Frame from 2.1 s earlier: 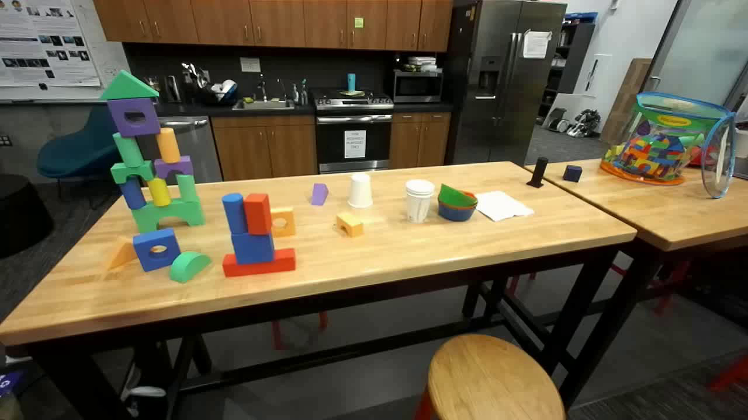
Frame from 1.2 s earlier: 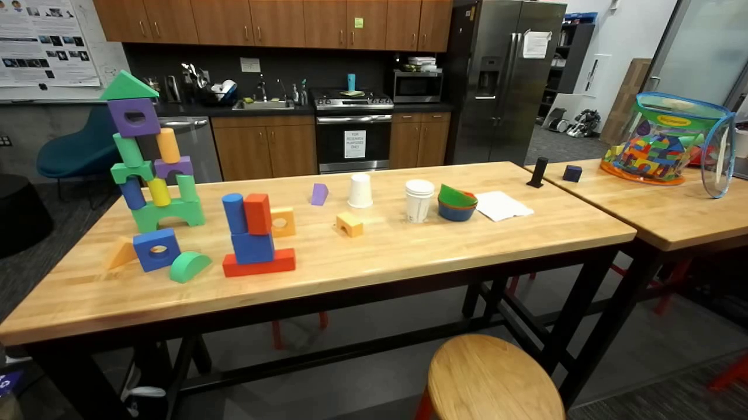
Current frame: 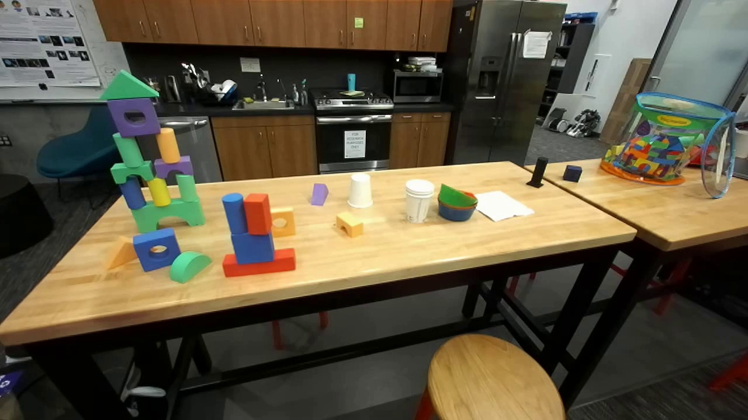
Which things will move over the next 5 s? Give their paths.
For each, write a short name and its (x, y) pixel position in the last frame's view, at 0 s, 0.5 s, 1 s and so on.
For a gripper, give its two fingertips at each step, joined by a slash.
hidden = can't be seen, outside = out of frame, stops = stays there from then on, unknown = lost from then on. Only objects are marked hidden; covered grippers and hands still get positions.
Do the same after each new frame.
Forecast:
robot gripper: outside outside outside outside outside outside (17, 224)/(30, 203) (23, 223)/(36, 202) (38, 218)/(50, 197) (56, 214)/(69, 194) (58, 218)/(70, 198)

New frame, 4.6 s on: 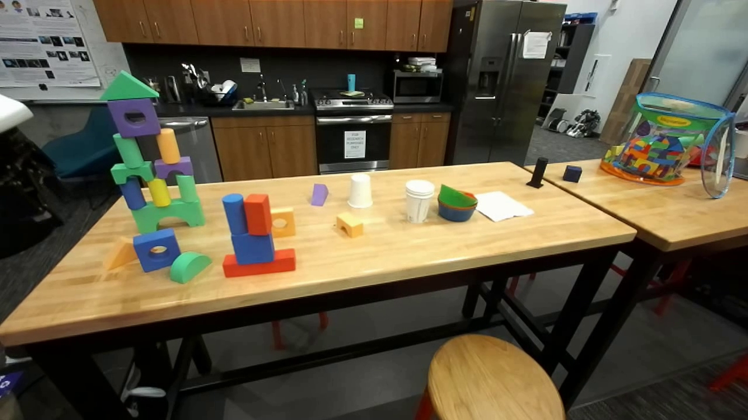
robot gripper: (58, 215)/(71, 195) (57, 219)/(70, 199) (73, 217)/(84, 197) (89, 214)/(99, 194) (101, 217)/(108, 197) (112, 221)/(116, 201) (124, 225)/(124, 204) (128, 233)/(127, 211) (133, 241)/(130, 218) (126, 243)/(124, 219) (125, 240)/(122, 217)

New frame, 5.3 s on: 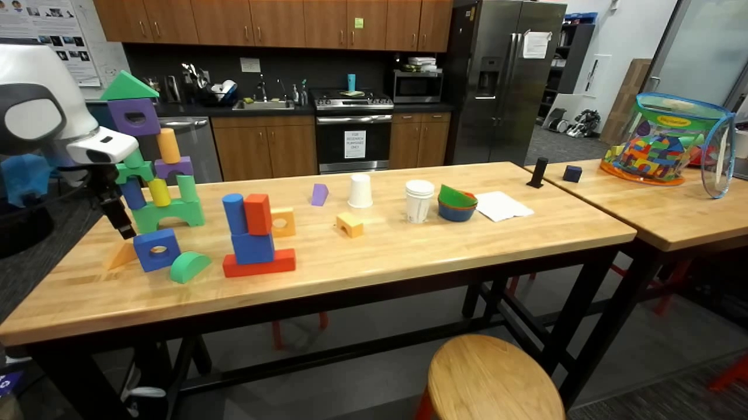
robot gripper: (130, 237)/(126, 213) (138, 240)/(135, 218) (148, 234)/(143, 212) (156, 233)/(150, 212) (162, 236)/(155, 215) (168, 239)/(161, 218) (168, 248)/(161, 226) stops

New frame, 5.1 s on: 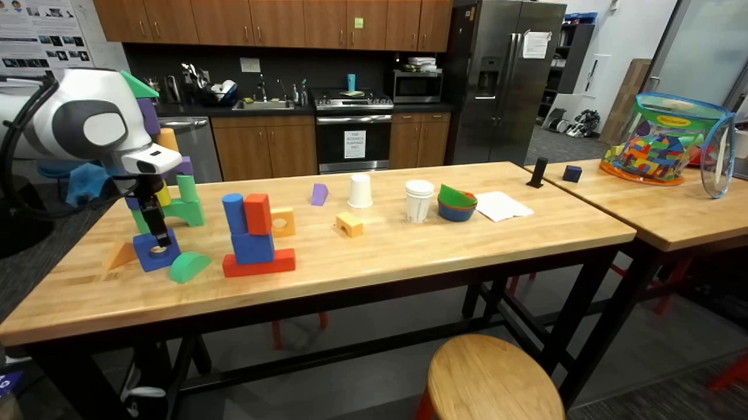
blue foam block with round hole: (157, 249) (157, 249) (158, 249) (152, 234) (143, 210) (134, 186) (143, 165) (141, 157) (154, 161) (186, 158) (186, 157)
robot gripper: (166, 246)/(160, 228) (166, 246)/(161, 231) (167, 246)/(162, 235) (162, 232)/(157, 223) (152, 208)/(149, 199) (143, 185)/(141, 175) (149, 166)/(147, 157) (148, 158)/(146, 150) (159, 161)/(161, 153) (185, 158)/(190, 151) (185, 157)/(190, 150)

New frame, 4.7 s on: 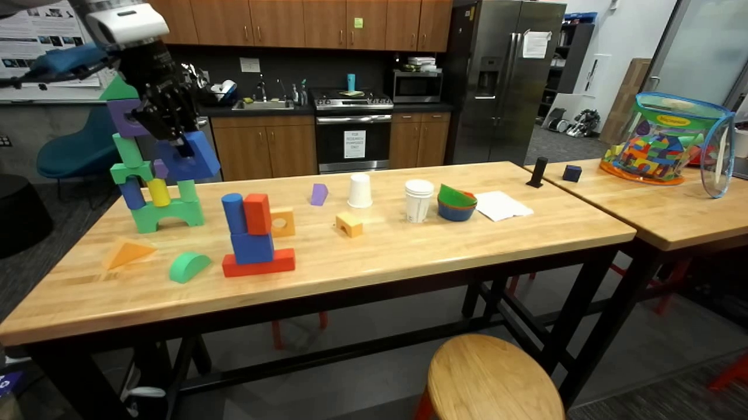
blue foam block with round hole: (188, 156) (185, 158) (185, 163) (187, 168) (190, 153) (205, 145) (210, 151) (211, 155) (219, 157) (228, 156) (229, 159)
robot gripper: (187, 156)/(192, 149) (184, 157)/(189, 150) (184, 162)/(188, 155) (187, 168)/(191, 160) (191, 152)/(194, 145) (206, 143)/(209, 136) (211, 149)/(214, 142) (212, 154)/(215, 147) (219, 155)/(222, 148) (228, 154)/(231, 147) (230, 157)/(231, 151)

